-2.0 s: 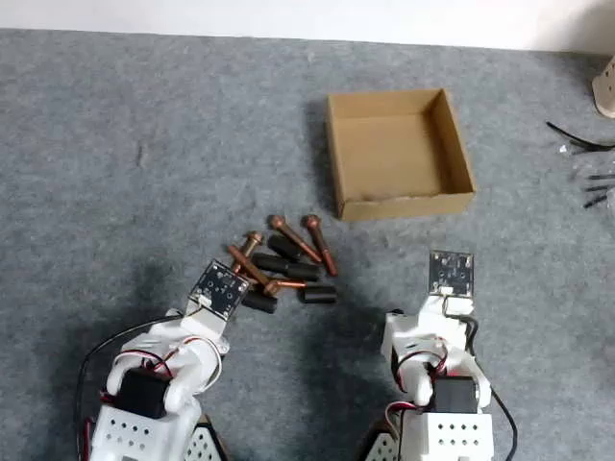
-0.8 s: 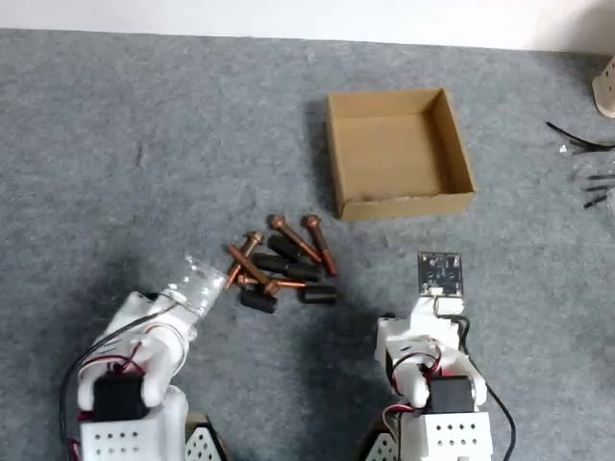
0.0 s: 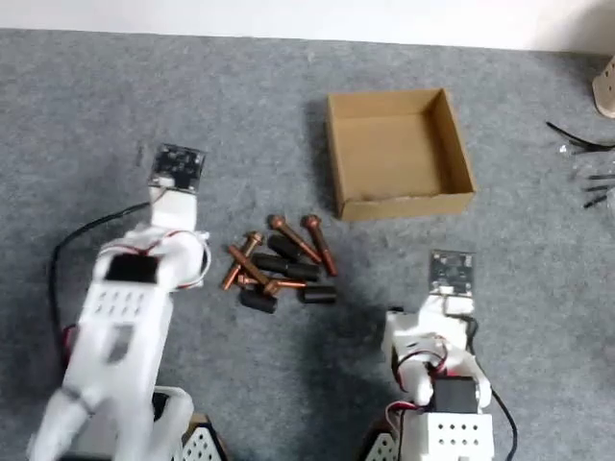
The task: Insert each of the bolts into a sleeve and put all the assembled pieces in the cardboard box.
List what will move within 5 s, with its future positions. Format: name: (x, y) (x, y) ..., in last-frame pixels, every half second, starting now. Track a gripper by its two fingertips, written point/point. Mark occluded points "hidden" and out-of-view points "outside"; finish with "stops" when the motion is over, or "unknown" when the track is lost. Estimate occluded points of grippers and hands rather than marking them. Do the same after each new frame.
copper bolt: (270, 281) (270, 281) (270, 281) (270, 281) (270, 281) (275, 279) (280, 277) stops
left gripper: (165, 231)/(178, 233) (173, 252)/(188, 255) (165, 251)/(181, 253) (158, 250)/(174, 252) (150, 250)/(167, 251) stops
right gripper: (394, 309)/(409, 310) (429, 327)/(447, 329) (379, 310)/(398, 304) (329, 293)/(350, 279) (280, 276)/(302, 254) (287, 274)/(308, 252) (294, 272)/(314, 251) (293, 265)/(314, 245) (288, 263)/(308, 241) (285, 264)/(302, 242) (283, 263)/(300, 241)

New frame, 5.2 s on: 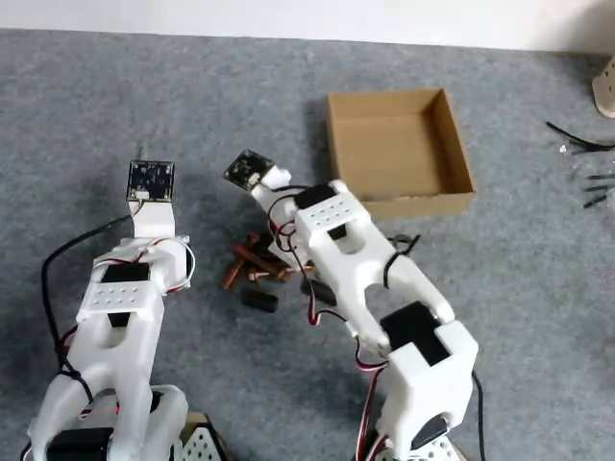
copper bolt: (241, 260) (240, 260) (239, 260) (239, 260) (239, 259) (238, 259) (238, 259) (238, 260) (237, 263) (237, 265) (234, 277)
copper bolt: (262, 263) (264, 269) (270, 275) (273, 278) (273, 278) (273, 278) (273, 278) (273, 278) (273, 278) (273, 278) (272, 283)
copper bolt: (281, 272) (282, 278) (283, 284) (283, 287) stops
black sleeve: (268, 255) (268, 256) (267, 258) (266, 258) (266, 258) (266, 258) (266, 258) (266, 258) (266, 258) (265, 258) (265, 267)
black sleeve: (258, 302) (258, 302) (257, 307) (256, 310) (256, 310) (256, 310) (256, 310) (256, 310) (256, 310) (256, 310) (254, 315)
left gripper: (146, 250)/(163, 251) (146, 250)/(163, 251) (146, 250)/(163, 251) (146, 250)/(163, 251) (146, 250)/(163, 251) (146, 250)/(163, 251) (146, 250)/(163, 251) (157, 248)/(175, 250) (184, 243)/(205, 249) (211, 238)/(234, 247) (220, 244)/(246, 257)
right gripper: (283, 262)/(300, 240) (286, 265)/(299, 247) (299, 270)/(313, 256) (335, 271)/(352, 261) (382, 270)/(402, 264) (378, 274)/(397, 268) (384, 276)/(403, 272) (387, 277)/(406, 273) (386, 275)/(406, 271) stops

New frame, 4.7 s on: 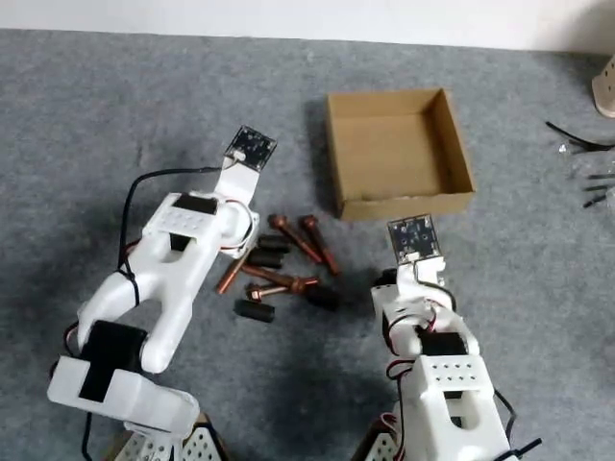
copper bolt: (236, 266) (233, 284) (234, 282) (228, 279) (226, 278) (225, 278) stops
black sleeve: (265, 258) (265, 273) (265, 273) (265, 261) stops
left gripper: (222, 236)/(246, 247) (218, 250)/(246, 263) (228, 264)/(254, 279) (223, 261)/(250, 275) (219, 261)/(246, 273) (216, 261)/(243, 272) (216, 260)/(243, 271) (217, 259)/(243, 270) (218, 259)/(241, 269) (222, 259)/(234, 266) (220, 260)/(232, 266)

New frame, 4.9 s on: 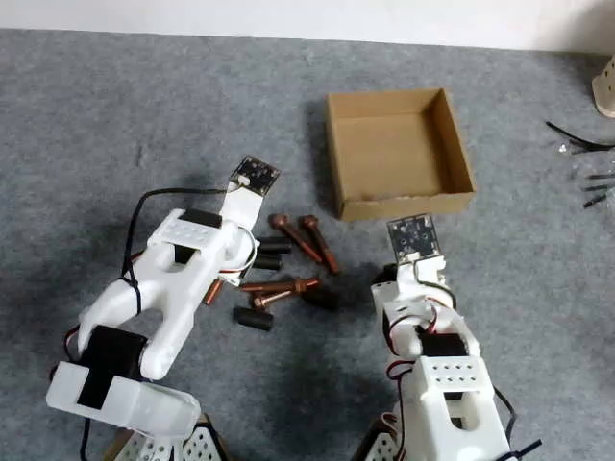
copper bolt: (222, 276) hidden hidden hidden (205, 204) (201, 193) (249, 213) (281, 223) (285, 227) (289, 232) (297, 239)
black sleeve: hidden hidden (382, 266) (351, 267) (319, 262) (301, 249) (301, 249) (302, 251) stops
left gripper: (222, 259)/(234, 266) (211, 262)/(223, 268) (199, 265)/(212, 270) (202, 224)/(218, 229) (197, 189)/(217, 192) (185, 182)/(208, 183) (227, 197)/(249, 193) (261, 205)/(283, 203) (266, 208)/(288, 206) (271, 211)/(292, 210) (273, 217)/(315, 230)
right gripper: (386, 268)/(406, 265) (380, 264)/(399, 260) (373, 260)/(392, 255) (339, 263)/(358, 254) (305, 260)/(324, 247) (286, 249)/(308, 233) (287, 249)/(309, 234) (287, 252)/(309, 236) stops

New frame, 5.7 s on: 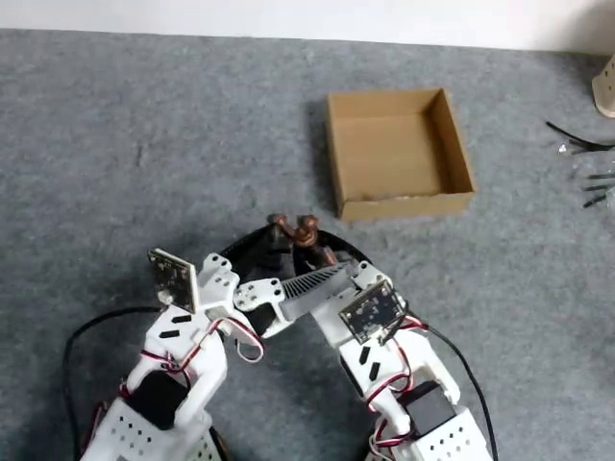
copper bolt: (308, 250) (326, 241) (338, 239) (341, 238) (354, 234) (376, 232) (377, 181) hidden hidden hidden (352, 180)
black sleeve: (309, 253) (328, 245) (339, 241) (342, 240) (355, 237) (376, 234) (377, 183) hidden hidden hidden (352, 180)
left gripper: (275, 226)/(354, 263) (210, 191)/(295, 213) (206, 209)/(287, 222) (208, 219)/(292, 235) (205, 237)/(290, 251) (180, 263)/(261, 271) (160, 261)/(204, 271) (153, 251)/(172, 260) (152, 247)/(170, 249) (152, 245)/(169, 241) (152, 245)/(169, 241)
right gripper: (296, 248)/(318, 233) (313, 240)/(336, 226) (322, 237)/(347, 223) (324, 236)/(349, 222) (339, 231)/(364, 219) (360, 226)/(385, 217) (362, 177)/(386, 168) (359, 151)/(383, 144) (363, 161)/(386, 156) (361, 170)/(387, 165) (338, 177)/(382, 168)

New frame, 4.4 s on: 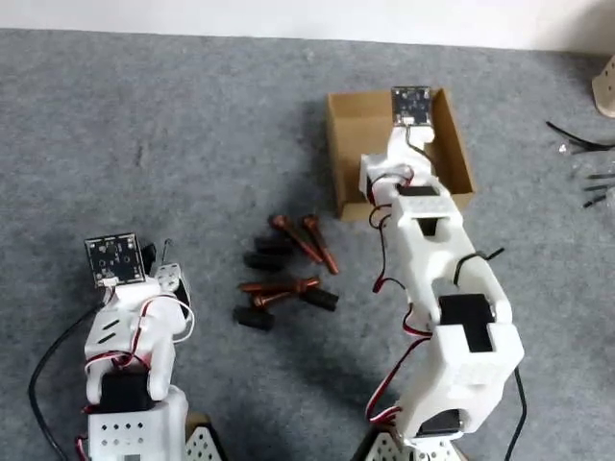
copper bolt: (273, 286) (273, 286) (273, 286) (273, 286) (273, 286) (273, 286) (273, 286) (273, 286) (273, 286) (269, 294) (267, 299)
black sleeve: (264, 261) (264, 261) (264, 261) (264, 261) (264, 261) (264, 261) (264, 261) (264, 261) (261, 258) (255, 263) (252, 265)
right gripper: (365, 169)/(388, 165) (343, 174)/(384, 166) (317, 201)/(360, 189) (304, 223)/(345, 208) (299, 240)/(339, 222) (294, 256)/(333, 237) (288, 271)/(324, 244) (275, 282)/(304, 253) (272, 288)/(297, 255) (268, 292)/(290, 260) (266, 294)/(287, 263)

